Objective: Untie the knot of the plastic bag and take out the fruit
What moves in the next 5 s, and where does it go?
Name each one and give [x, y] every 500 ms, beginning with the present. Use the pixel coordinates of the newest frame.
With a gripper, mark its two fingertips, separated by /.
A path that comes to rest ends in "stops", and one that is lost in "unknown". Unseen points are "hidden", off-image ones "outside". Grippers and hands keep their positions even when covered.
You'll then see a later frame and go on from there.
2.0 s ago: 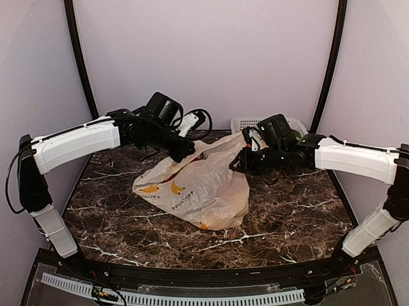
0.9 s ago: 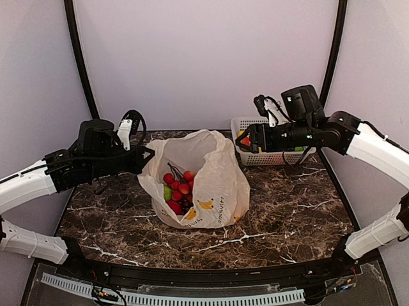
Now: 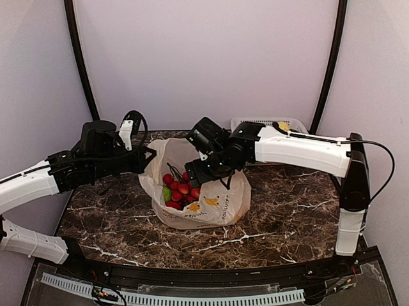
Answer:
white plastic bag with banana print: [194, 184] [199, 189] [197, 189] [195, 188] [192, 192] [191, 199] [192, 197] [193, 194] [193, 191] [194, 191] [198, 195]
bunch of red lychees: [182, 186] [189, 179] [185, 184] [181, 191] [179, 194] [180, 192] [182, 191] [184, 191] [184, 192] [184, 192] [189, 191]
red apple: hidden [214, 183] hidden hidden hidden hidden hidden hidden hidden hidden [216, 194]
bunch of dark purple grapes: [189, 205] hidden hidden hidden hidden hidden [200, 206] [201, 204] [200, 203] [202, 201] [213, 200]
robot's left gripper: [155, 153]/[155, 153] [142, 156]/[142, 156] [149, 161]/[149, 161] [150, 167]/[150, 167] [141, 182]/[141, 182] [137, 190]/[137, 190] [144, 181]/[144, 181] [147, 178]/[147, 178] [149, 178]/[150, 178] [147, 173]/[147, 173] [145, 173]/[145, 173]
robot's right gripper: [190, 179]/[215, 172] [245, 189]/[273, 182] [213, 170]/[239, 163] [170, 182]/[181, 178] [168, 241]/[177, 234] [173, 194]/[187, 187] [174, 190]/[184, 186] [170, 179]/[177, 175] [164, 182]/[173, 177] [176, 182]/[176, 182] [187, 186]/[187, 186]

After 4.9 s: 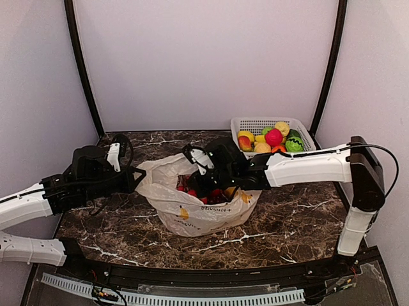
bunch of red lychees: [189, 191] [188, 192] [186, 193] [195, 177] [205, 161] [230, 140] [255, 126] [257, 127] [255, 125] [254, 128] [251, 131]
red apple: [216, 194] hidden hidden hidden [222, 200] stops
bunch of dark purple grapes: [213, 200] hidden hidden hidden [217, 217] stops
robot's left gripper: [144, 173]/[145, 173] [146, 163]/[146, 163] [143, 170]/[143, 170] [148, 175]/[149, 175] [131, 151]/[151, 150] [136, 128]/[158, 128] [115, 132]/[137, 132] [110, 143]/[130, 143] [110, 148]/[130, 150] [105, 149]/[126, 152] [103, 150]/[125, 152]
robot's right gripper: [187, 184]/[187, 184] [186, 204]/[186, 204] [191, 196]/[191, 196] [188, 179]/[188, 179] [202, 151]/[202, 151] [232, 125]/[232, 125] [264, 106]/[264, 106] [262, 119]/[262, 119] [257, 114]/[257, 114] [253, 119]/[253, 119] [246, 124]/[248, 124]

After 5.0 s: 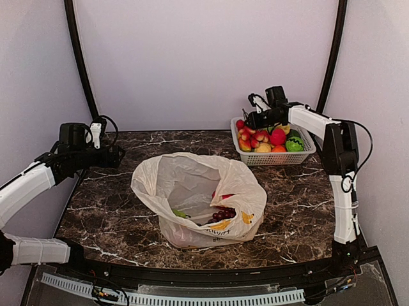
white plastic bag with banana print: [201, 199] [201, 199] [201, 199] [201, 199] [201, 199] [200, 200] [199, 199] [195, 190] [191, 183] [192, 196] [190, 199]
red apple: [222, 200] [222, 200] [222, 200] [222, 200] [222, 200] [222, 200] [222, 200] [211, 198] [191, 192] [177, 185] [178, 186]
green pear: [178, 215] [178, 215] [178, 215] [178, 215] [178, 215] [178, 215] [177, 215] [177, 213] [171, 205] [157, 195] [158, 196]
bunch of dark purple grapes: [217, 217] [217, 217] [217, 217] [217, 217] [217, 218] [216, 219] [214, 219] [209, 214] [201, 203] [191, 191] [191, 192]
robot's left gripper: [103, 150]/[124, 152] [104, 151]/[125, 153] [115, 156]/[130, 150] [128, 171]/[143, 166] [136, 175]/[149, 172] [139, 141]/[156, 146] [174, 147]/[188, 158] [182, 154]/[182, 154] [168, 121]/[168, 121] [174, 164]/[174, 165] [172, 170]/[173, 171]
robot's right gripper: [245, 124]/[249, 124] [242, 121]/[258, 119] [249, 108]/[267, 106] [239, 146]/[259, 143] [239, 174]/[255, 172] [245, 172]/[245, 172] [244, 171]/[245, 171] [236, 158]/[236, 158] [224, 129]/[224, 129] [238, 168]/[241, 167] [232, 157]/[245, 153]

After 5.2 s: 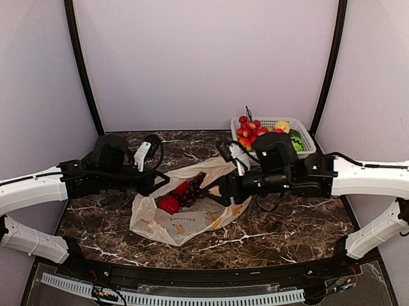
white plastic bag with banana print: [188, 201] [183, 202] [182, 202] [180, 202] [180, 202] [180, 200] [182, 195] [183, 189] [183, 187] stops
round red fruit: [169, 205] [168, 205] [167, 204] [166, 204] [165, 203] [164, 198] [170, 200] [176, 196] [191, 171] [223, 145] [251, 135]
robot's left gripper: [169, 180]/[169, 180] [164, 173]/[164, 173] [157, 173]/[158, 174] [157, 175]/[158, 175] [157, 175]/[158, 175] [157, 175]/[157, 175] [159, 171]/[159, 171] [166, 164]/[166, 164] [160, 157]/[166, 158] [135, 131]/[157, 129] [107, 151]/[128, 150]
robot's right gripper: [203, 192]/[216, 184] [170, 207]/[185, 202] [162, 204]/[178, 201] [158, 207]/[176, 202] [160, 207]/[175, 202] [159, 204]/[173, 198] [169, 200]/[183, 193] [170, 203]/[183, 195] [185, 177]/[199, 169] [220, 148]/[235, 143] [250, 135]/[265, 133]

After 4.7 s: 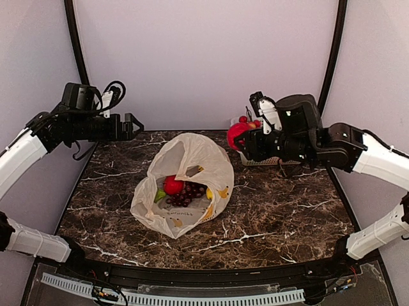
round red fruit: [241, 136] [261, 133] [259, 136] [255, 140] [257, 144] [257, 144] [258, 146] [258, 146] [258, 146] [258, 146] hidden
robot's left gripper: [121, 130]/[143, 128] [101, 165]/[122, 165] [93, 159]/[115, 160] [92, 159]/[114, 161] [93, 160]/[115, 161] [93, 161]/[116, 162] [94, 161]/[116, 162] [94, 161]/[116, 163] [106, 165]/[124, 161] [128, 166]/[144, 160] [140, 179]/[158, 176]
robot's right gripper: [235, 140]/[251, 136] [256, 134]/[270, 133] [252, 136]/[265, 137] [251, 138]/[263, 139] [252, 142]/[264, 144] [253, 143]/[265, 144] [249, 144]/[268, 145] [248, 141]/[269, 143] [248, 129]/[270, 131] [231, 140]/[252, 138] [212, 162]/[232, 156]

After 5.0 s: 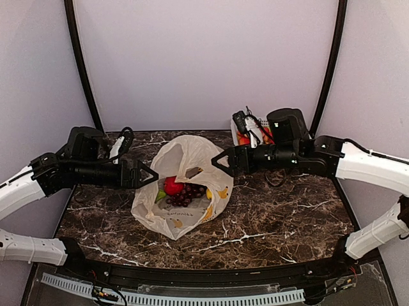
bunch of dark purple grapes: [186, 194] [185, 195] [184, 196] [183, 196] [182, 197] [180, 193] [179, 190] [179, 184] [181, 193] [182, 206] [182, 215]
robot's left gripper: [140, 179]/[158, 176] [145, 185]/[155, 186] [145, 187]/[145, 187] [150, 189]/[150, 189] [157, 190]/[157, 191] [159, 190]/[159, 190] [158, 189]/[159, 189] [157, 192]/[157, 193] [154, 190]/[154, 190] [156, 192]/[156, 192] [159, 194]/[159, 194]
robot's right gripper: [212, 162]/[232, 156] [191, 186]/[211, 177] [167, 197]/[187, 189] [181, 200]/[200, 196] [175, 198]/[198, 194] [176, 196]/[193, 192] [185, 194]/[188, 193] [179, 176]/[179, 176] [194, 197]/[194, 197] [191, 208]/[202, 204] [175, 198]/[198, 192]

